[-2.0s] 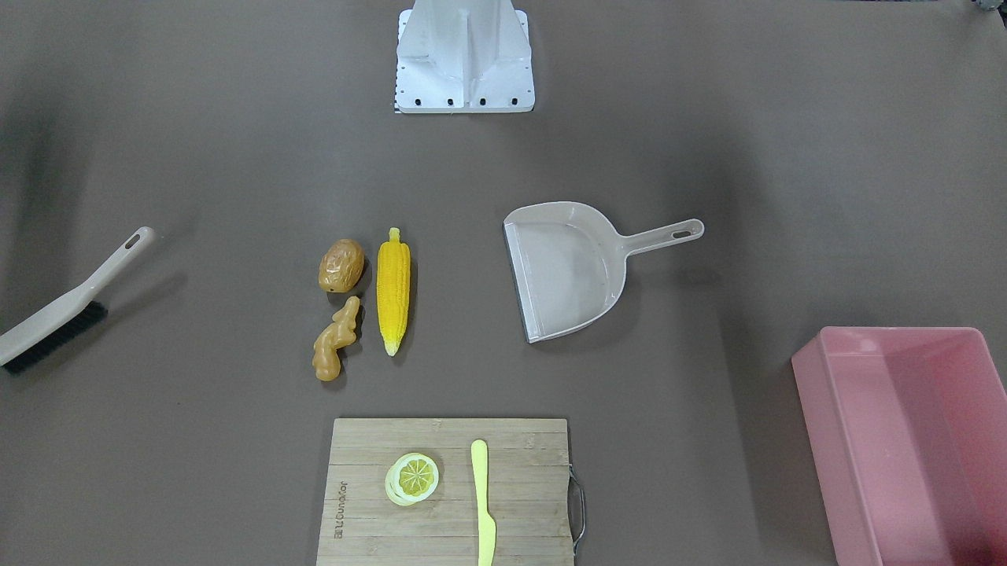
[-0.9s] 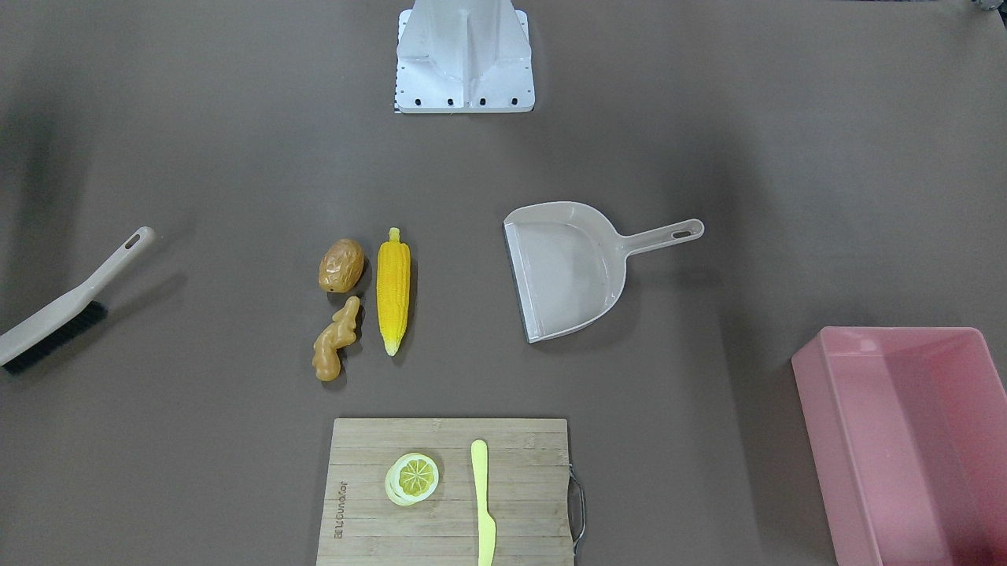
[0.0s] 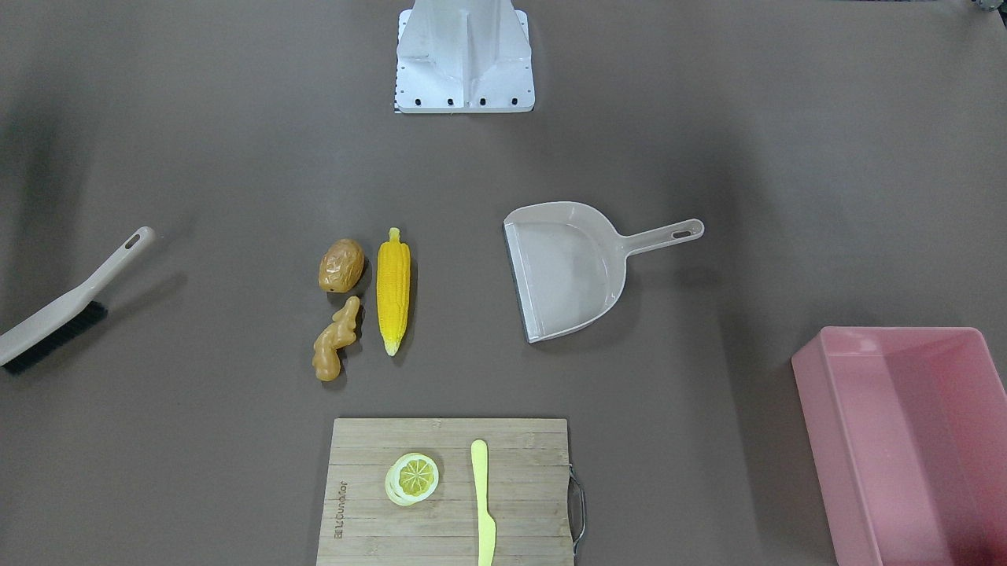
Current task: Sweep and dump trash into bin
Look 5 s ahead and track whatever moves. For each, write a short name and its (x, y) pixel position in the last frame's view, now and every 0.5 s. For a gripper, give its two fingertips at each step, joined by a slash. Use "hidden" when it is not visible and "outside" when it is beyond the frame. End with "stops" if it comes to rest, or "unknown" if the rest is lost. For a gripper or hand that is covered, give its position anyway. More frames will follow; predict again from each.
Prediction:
robot's left gripper: outside outside outside outside outside/(958, 253) (935, 311)/(863, 266) (811, 315)/(753, 269) (725, 289)/(685, 245) (665, 266)/(634, 218) (667, 267)/(639, 221) (676, 274)/(652, 229)

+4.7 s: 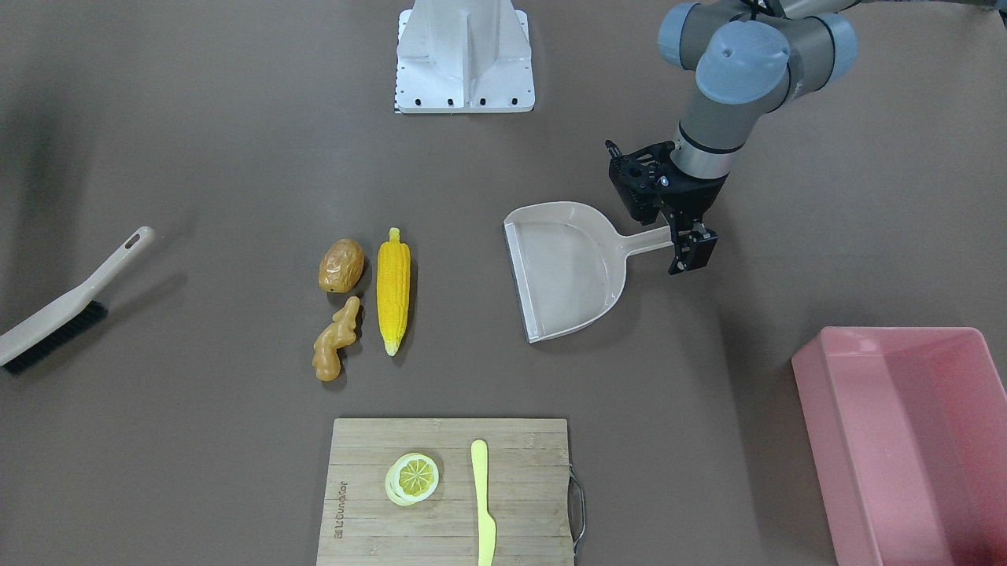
robot's left gripper: (673, 272)/(648, 227) (672, 271)/(650, 227) (667, 273)/(648, 231) (663, 266)/(653, 244) (652, 254)/(645, 237) (644, 251)/(637, 234) (646, 252)/(639, 236) (647, 253)/(641, 236) (649, 255)/(643, 238) (651, 255)/(646, 239) (657, 259)/(651, 242)
robot's right gripper: outside outside outside outside outside outside outside outside (75, 264)/(17, 246) (89, 284)/(43, 252) (119, 284)/(76, 252)

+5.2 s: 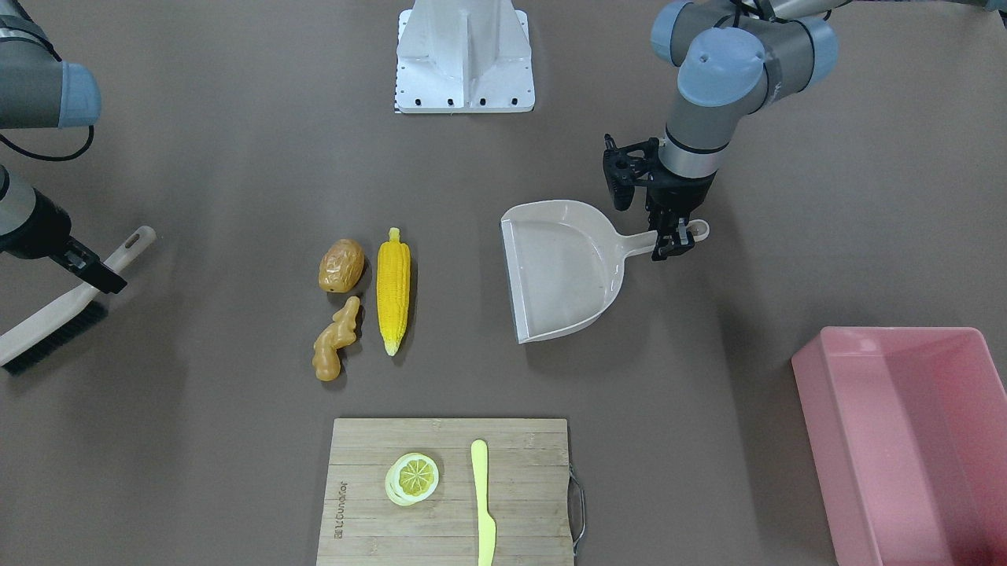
beige dustpan: (582, 267) (584, 267) (584, 269) (584, 270) (584, 272) (561, 277) (539, 282) (515, 281) (495, 281) (487, 286) (483, 287)
hand brush with black bristles: (66, 308) (66, 308) (65, 302) (63, 294) (61, 286) (71, 281) (80, 275) (93, 271) (109, 266) (128, 260) (156, 255)
robot's left gripper: (658, 260)/(653, 244) (659, 261)/(654, 244) (660, 263)/(655, 246) (665, 266)/(660, 250) (661, 267)/(657, 250) (645, 266)/(640, 248) (618, 269)/(614, 251) (588, 273)/(585, 255) (565, 274)/(563, 257) (554, 283)/(553, 266) (554, 284)/(553, 267)
robot's right gripper: (123, 286)/(81, 254) (124, 294)/(85, 262) (130, 293)/(97, 265) (135, 275)/(125, 265) (126, 245)/(115, 237) (138, 226)/(125, 222) (142, 223)/(129, 219) (149, 218)/(135, 215) (162, 212)/(149, 210) (174, 208)/(160, 207) (204, 191)/(190, 192)

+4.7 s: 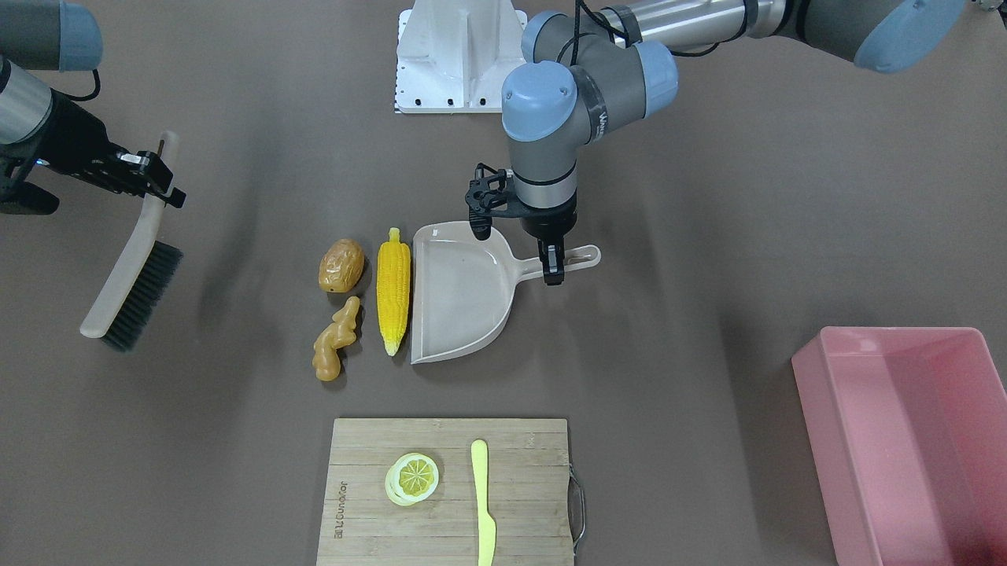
hand brush with black bristles: (137, 258) (172, 253) (207, 248) (240, 243) (255, 241) (256, 246) (250, 255) (268, 261) (286, 267) (303, 272) (307, 271)
robot's right gripper: (185, 202)/(171, 202) (217, 183)/(203, 185) (234, 173)/(221, 176) (261, 188)/(245, 189) (269, 188)/(253, 189) (270, 191)/(254, 193) (261, 202)/(245, 203) (269, 225)/(253, 226) (299, 222)/(284, 223) (311, 218)/(296, 220) (317, 217)/(302, 218)

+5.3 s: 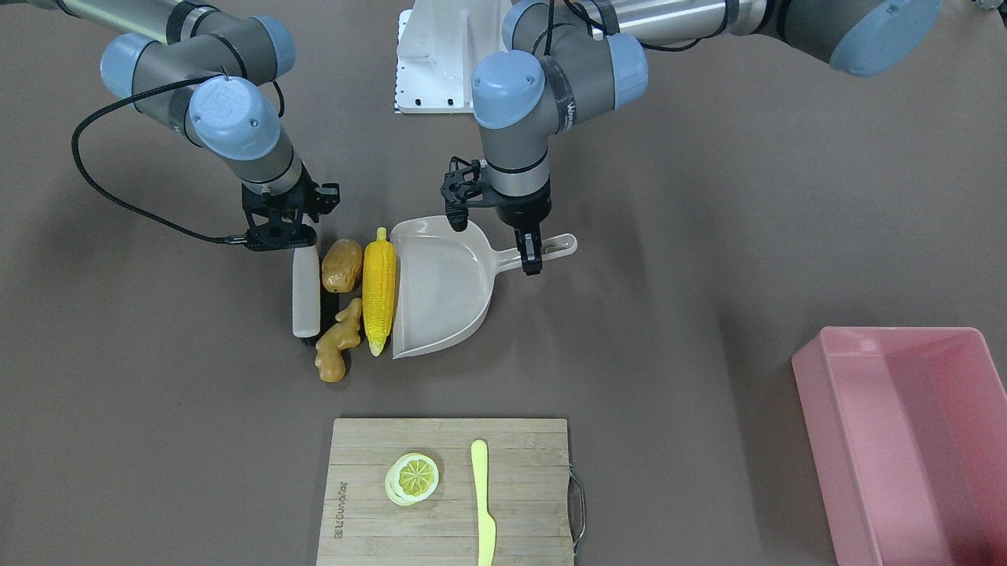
hand brush with black bristles: (310, 270) (325, 264) (341, 258) (345, 259) (280, 304) (228, 341) (266, 328) (298, 314) (290, 296) (283, 279) (281, 260)
yellow corn cob: (379, 292) (389, 292) (399, 291) (407, 290) (406, 286) (405, 281) (410, 281) (414, 280) (417, 279) stops
brown potato: (343, 266) (357, 257) (372, 249) (381, 242) (357, 243) (337, 244) (338, 244) stops
robot's right gripper: (317, 217)/(301, 219) (323, 212)/(307, 214) (347, 201)/(331, 203) (362, 198)/(346, 200) (326, 216)/(309, 217) (245, 288)/(227, 290) (257, 300)/(240, 303) (304, 263)/(288, 266) (322, 229)/(307, 232) (320, 222)/(304, 226) (292, 209)/(276, 209)

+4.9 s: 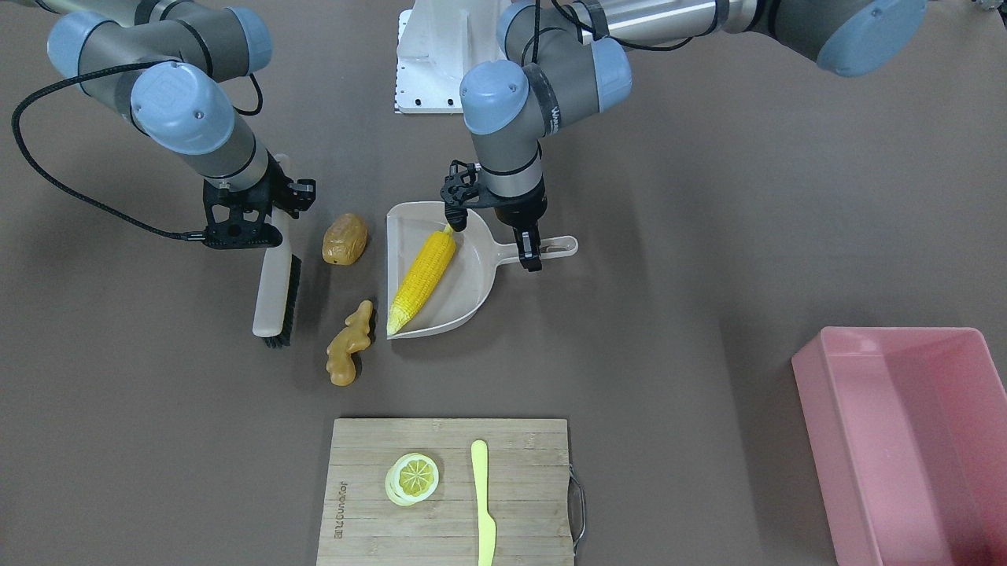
hand brush with black bristles: (277, 266) (293, 243) (310, 220) (325, 200) (329, 204) (334, 208) (341, 210) (358, 208) (362, 215) (361, 225) (307, 267)
yellow corn cob: (422, 278) (428, 280) (434, 282) (439, 283) (441, 286) (442, 289) (443, 289) (439, 283) stops
brown potato: (345, 241) (345, 240) (346, 239) (347, 239) (353, 241) (359, 244) (367, 245) (382, 244) (410, 234) (434, 225) (430, 229)
robot's right gripper: (298, 213)/(282, 214) (303, 186)/(288, 184) (338, 147)/(324, 145) (351, 149)/(337, 148) (355, 158)/(341, 156) (360, 160)/(346, 159) (366, 161)/(352, 160) (385, 160)/(370, 160) (406, 165)/(391, 164) (383, 172)/(368, 172) (305, 208)/(289, 210)

